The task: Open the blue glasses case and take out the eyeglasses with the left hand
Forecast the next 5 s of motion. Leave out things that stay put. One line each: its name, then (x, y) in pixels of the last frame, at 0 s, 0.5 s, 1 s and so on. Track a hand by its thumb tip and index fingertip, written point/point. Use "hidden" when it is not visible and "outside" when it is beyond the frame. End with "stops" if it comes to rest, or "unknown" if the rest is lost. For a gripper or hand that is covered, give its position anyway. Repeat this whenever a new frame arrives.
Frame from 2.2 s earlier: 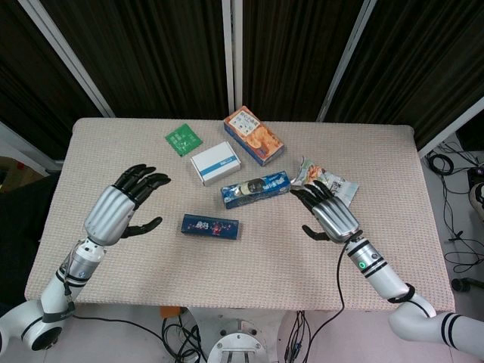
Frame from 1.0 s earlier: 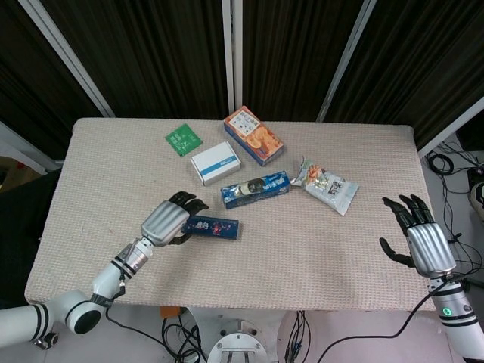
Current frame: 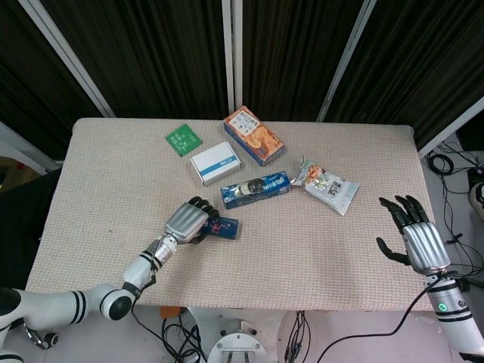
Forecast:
blue glasses case: (209, 225) (206, 224) (202, 230) (197, 231) (194, 231) (194, 231) (198, 232) (204, 233) (205, 239) stops
thin-framed eyeglasses: hidden hidden hidden hidden (202, 240) (202, 240) (203, 242) (206, 245) (205, 253) stops
left robot hand: (206, 234)/(219, 216) (202, 233)/(215, 215) (197, 237)/(209, 219) (192, 224)/(198, 211) (182, 206)/(186, 198) (195, 218)/(202, 210) (212, 237)/(220, 228) (222, 253)/(228, 241) (193, 262)/(202, 252) (162, 261)/(172, 245) (173, 261)/(186, 229)

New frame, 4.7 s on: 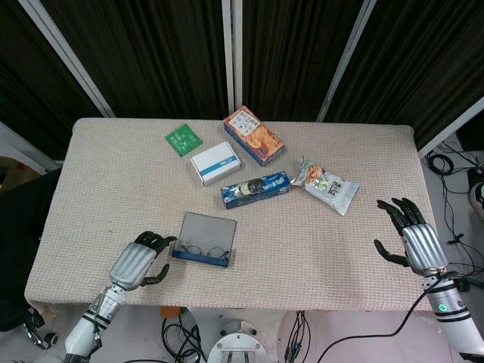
blue glasses case: (205, 239) (205, 239) (217, 234) (217, 234) (217, 234) (216, 234) (199, 234) (179, 234) (175, 234) (178, 240) (177, 248)
thin-framed eyeglasses: (205, 253) (205, 253) (209, 244) (209, 244) (208, 244) (207, 244) (185, 231) (169, 223) (166, 222) (172, 226) (177, 233)
left robot hand: (168, 265)/(176, 238) (176, 259)/(192, 222) (185, 233)/(199, 195) (202, 239)/(212, 225) (211, 256)/(223, 248) (209, 261)/(218, 252) (180, 251)/(186, 237) (156, 226)/(158, 213) (159, 211)/(158, 198) (173, 217)/(172, 203) (176, 228)/(176, 213)
right robot hand: (375, 240)/(377, 200) (379, 240)/(382, 200) (383, 241)/(386, 202) (380, 241)/(384, 203) (380, 242)/(384, 203) (380, 243)/(384, 203) (379, 243)/(382, 204) (381, 243)/(384, 204) stops

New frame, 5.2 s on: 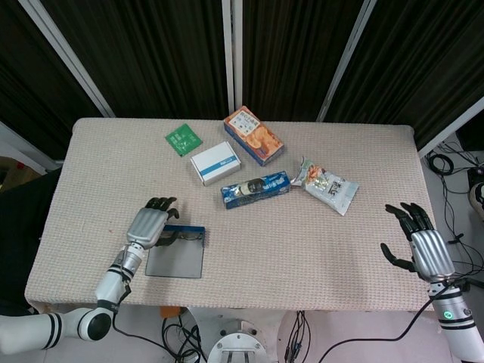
blue glasses case: (176, 251) (176, 251) (177, 250) (175, 240) (178, 228) (180, 217) (185, 212) stops
thin-framed eyeglasses: (179, 235) (179, 235) (180, 234) (179, 226) (180, 218) (176, 219) stops
left robot hand: (177, 232)/(178, 217) (177, 233)/(179, 220) (177, 231)/(178, 222) (179, 221)/(182, 213) (180, 213)/(184, 205) (178, 204)/(181, 192) (178, 204)/(182, 186) (173, 215)/(179, 202) (178, 225)/(181, 216) (178, 221)/(181, 213) (177, 221)/(179, 214)

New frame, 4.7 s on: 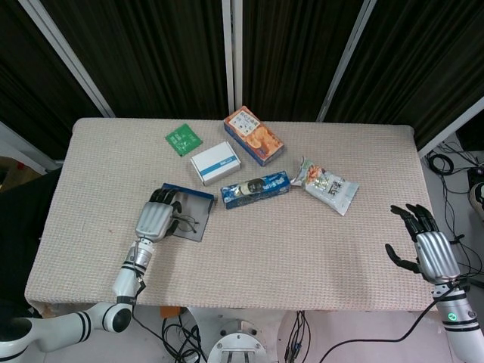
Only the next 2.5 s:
thin-framed eyeglasses: (177, 222) (177, 222) (176, 223) (157, 246) (171, 266) (194, 272)
left robot hand: (177, 220)/(180, 212) (177, 221)/(178, 215) (174, 222)/(175, 216) (154, 247)/(156, 240) (169, 266)/(171, 260) (185, 269)/(195, 243)

